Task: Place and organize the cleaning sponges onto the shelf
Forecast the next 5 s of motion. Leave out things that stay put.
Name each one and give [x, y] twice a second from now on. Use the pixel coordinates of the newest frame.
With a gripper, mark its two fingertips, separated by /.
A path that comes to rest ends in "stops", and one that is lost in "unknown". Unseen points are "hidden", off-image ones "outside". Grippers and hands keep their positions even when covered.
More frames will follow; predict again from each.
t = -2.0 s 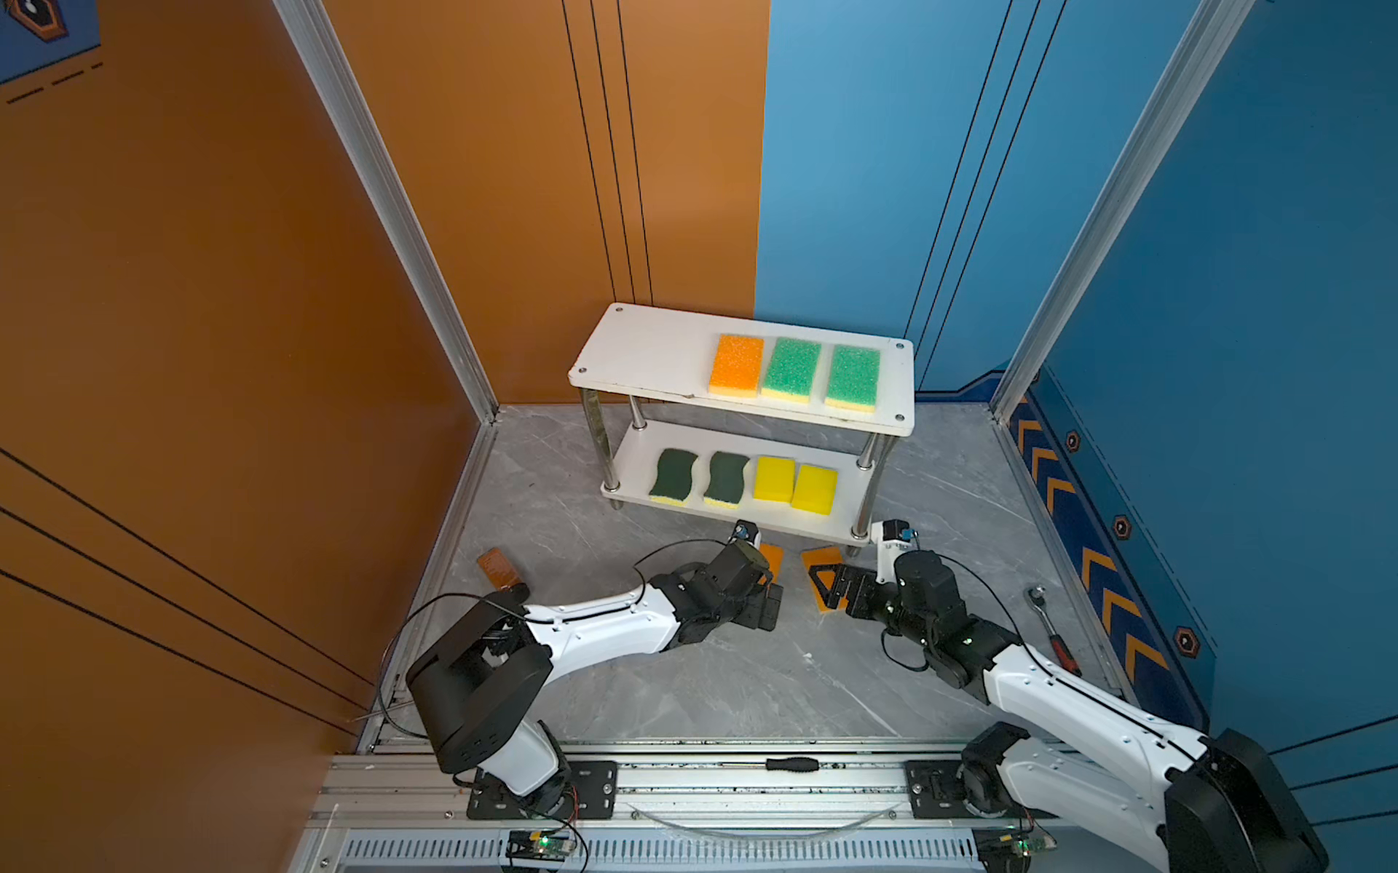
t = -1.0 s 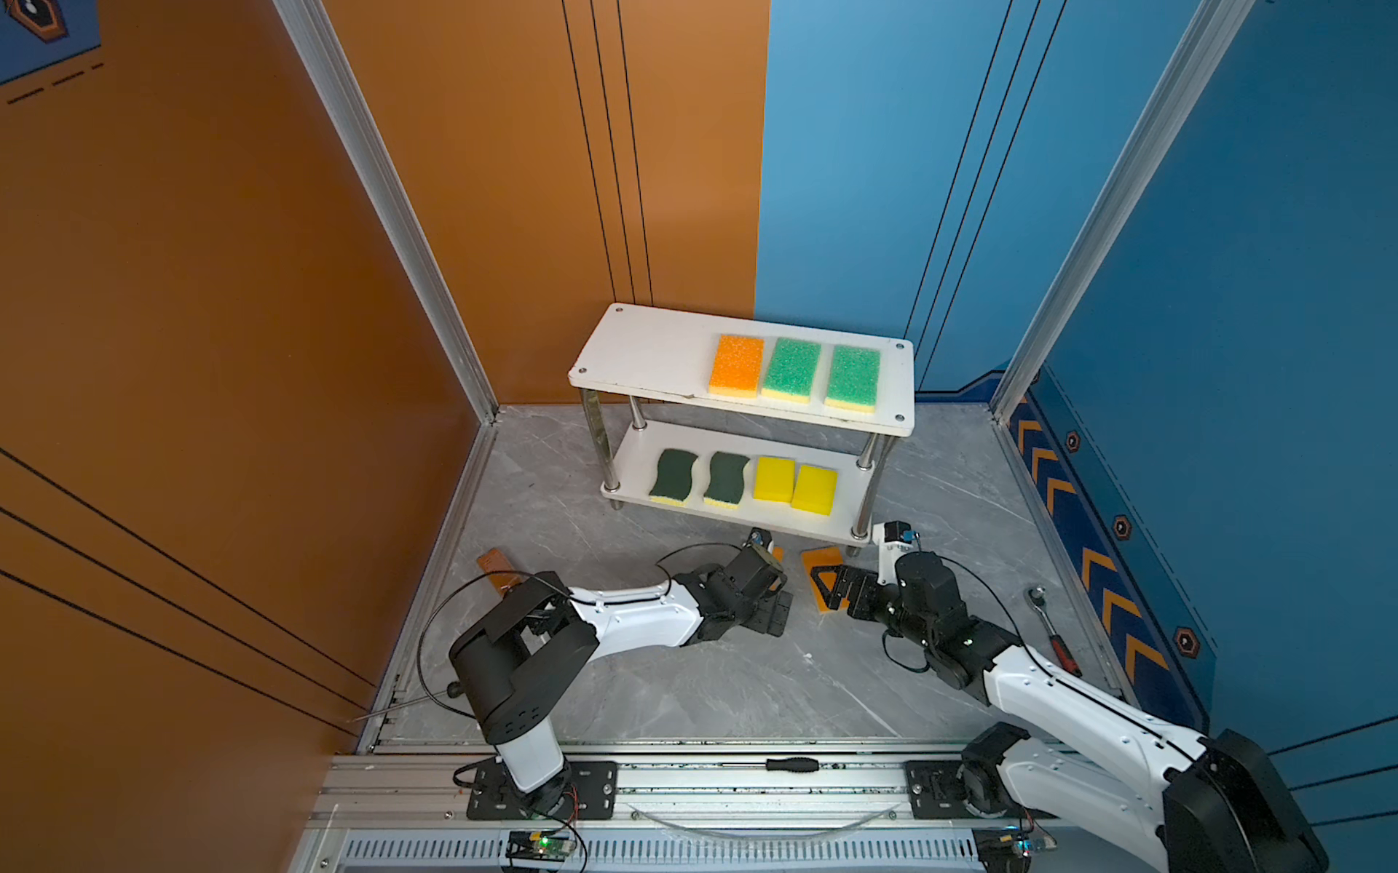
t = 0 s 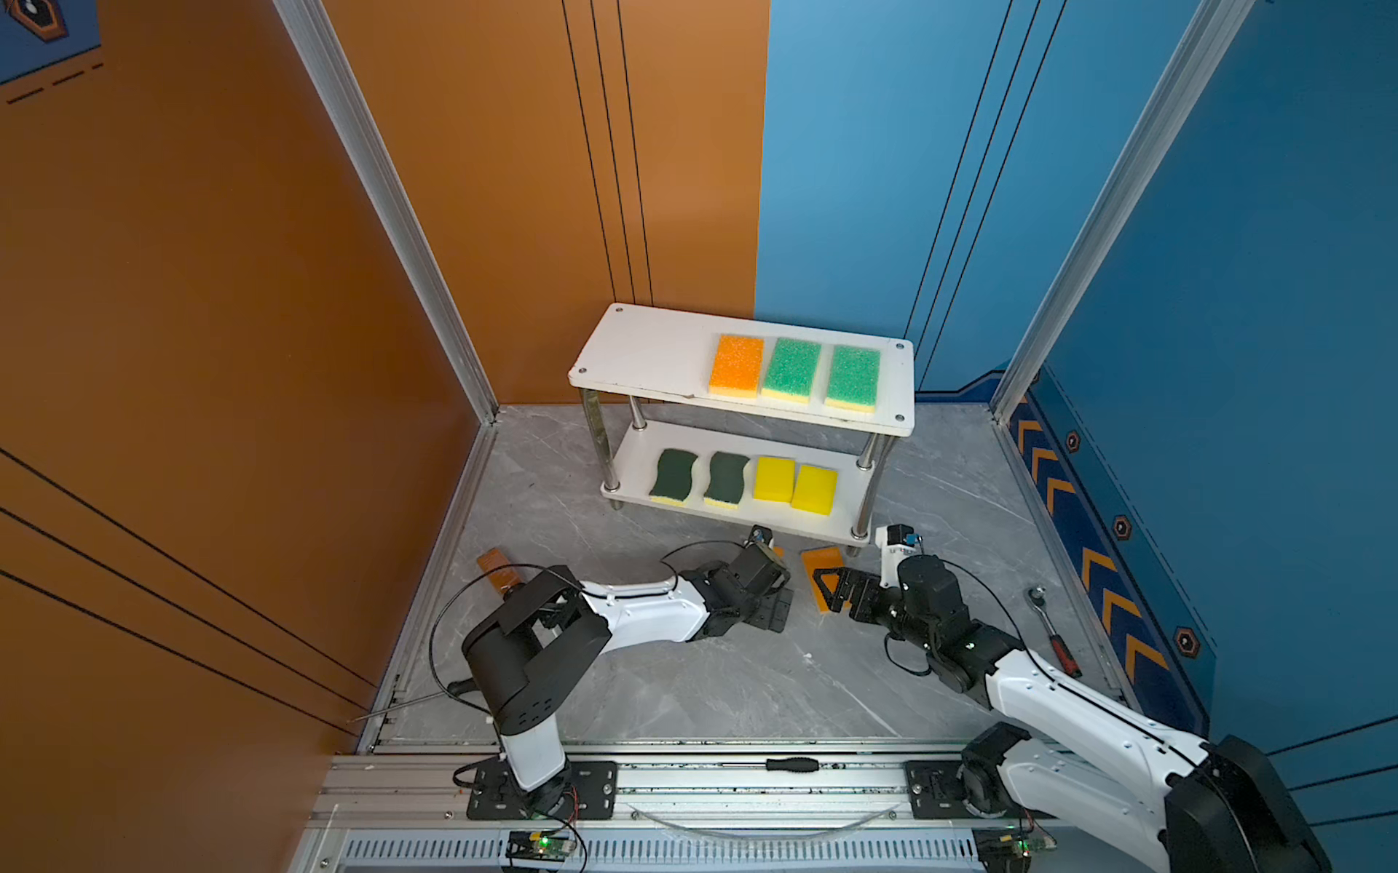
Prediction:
orange sponge: [765, 572] [765, 572] [765, 572] hidden hidden hidden [762, 559] [756, 548] [749, 537] [741, 526] [717, 492]
robot's left gripper: [735, 585]/[784, 602] [728, 585]/[776, 601] [730, 586]/[774, 601] [736, 587]/[771, 599] [741, 587]/[766, 596] [740, 585]/[765, 593] [736, 578]/[761, 586] [731, 566]/[756, 574] [722, 560]/[747, 568] [709, 551]/[736, 559] [684, 513]/[712, 519]

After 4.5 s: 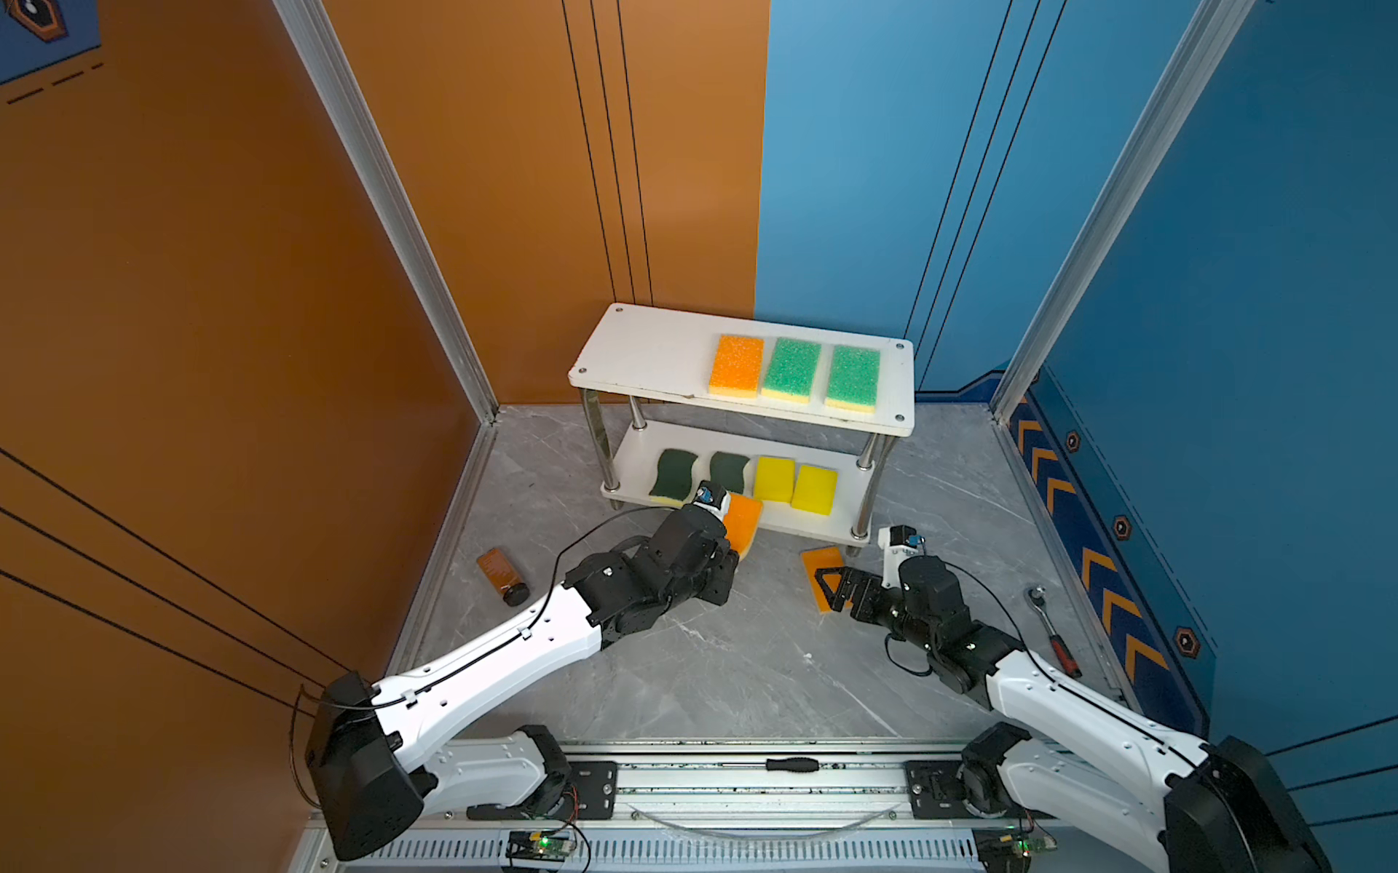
orange sponge: [741, 526] [717, 492] [693, 459] [681, 431] [676, 408] [678, 381] [678, 362] [675, 351] [678, 340] [685, 337] [691, 339]
robot's left gripper: [709, 551]/[736, 559] [684, 513]/[712, 519] [666, 488]/[695, 495] [655, 463]/[685, 469] [651, 441]/[681, 447] [657, 417]/[687, 421] [655, 395]/[684, 397] [655, 384]/[683, 387] [659, 372]/[687, 374] [665, 368]/[694, 370] [670, 370]/[698, 372]

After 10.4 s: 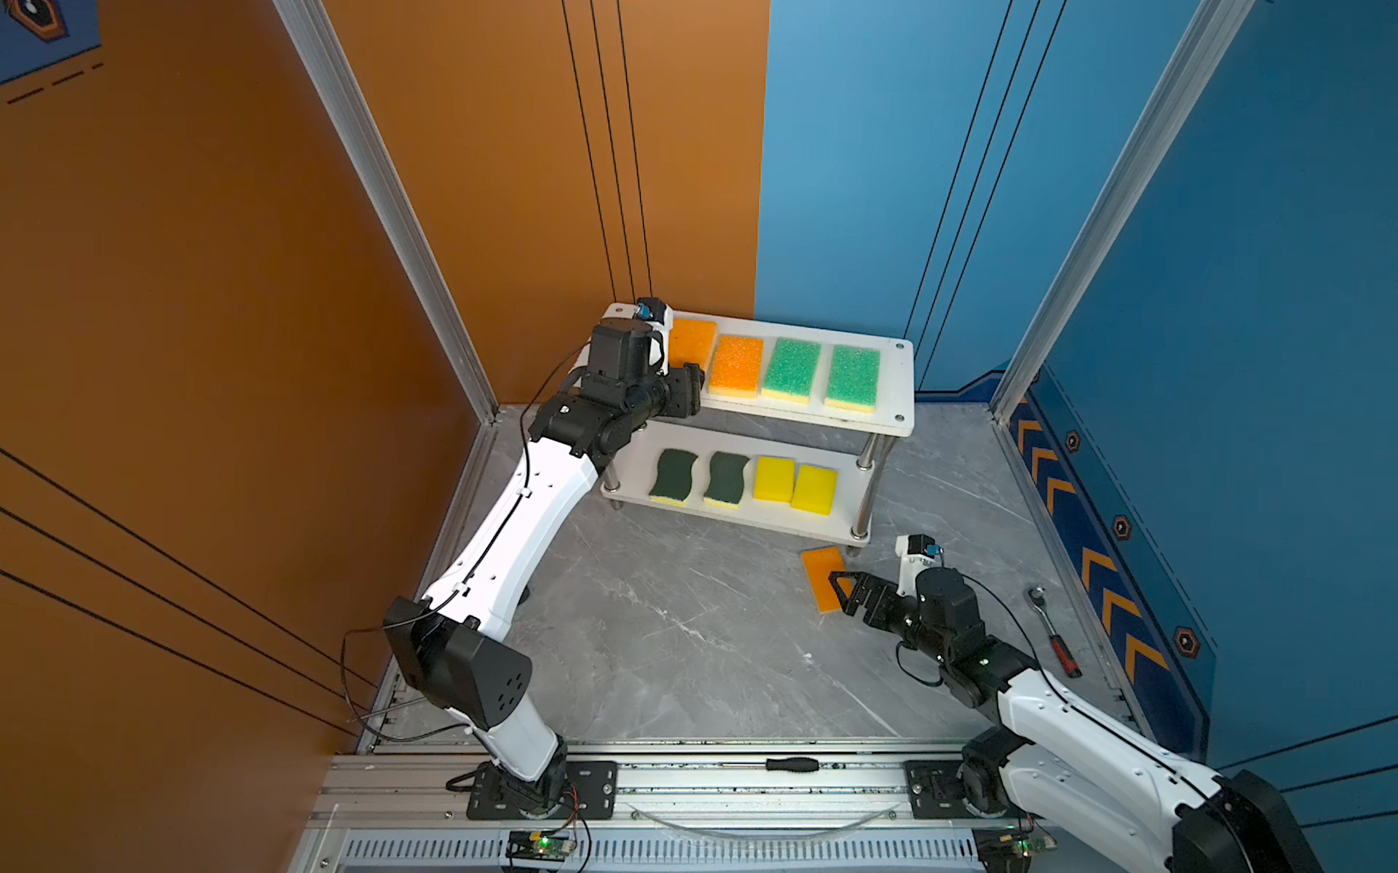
robot's left gripper: [663, 373]/[702, 376] [663, 373]/[702, 376] [663, 373]/[703, 376] [662, 372]/[705, 375] [662, 372]/[706, 374] [660, 373]/[706, 375] [658, 374]/[705, 377] [655, 374]/[704, 376] [644, 370]/[703, 372] [636, 418]/[697, 420] [652, 497]/[709, 498]

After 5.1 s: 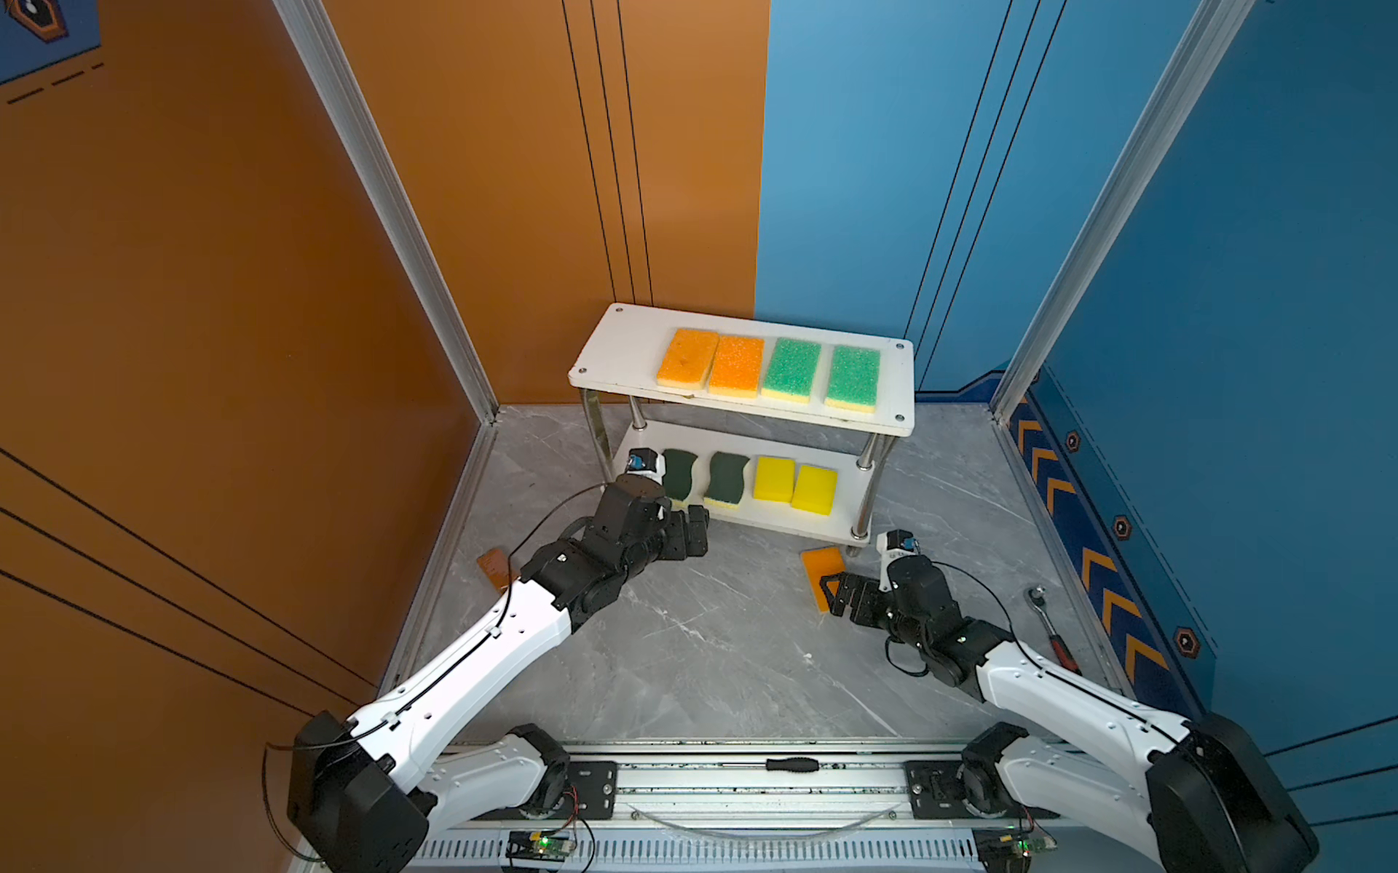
robot's left gripper: [653, 516]/[708, 516] [647, 558]/[700, 552] [645, 565]/[697, 559] [639, 565]/[691, 558] [643, 569]/[694, 562] [687, 559]/[735, 569] [729, 568]/[773, 591] [756, 575]/[796, 605] [760, 574]/[800, 605] stops
robot's right gripper: [824, 581]/[871, 591] [820, 587]/[868, 594] [800, 591]/[848, 593] [774, 597]/[822, 594] [757, 603]/[804, 596] [791, 582]/[837, 578] [830, 581]/[877, 585] [843, 584]/[890, 591] stops

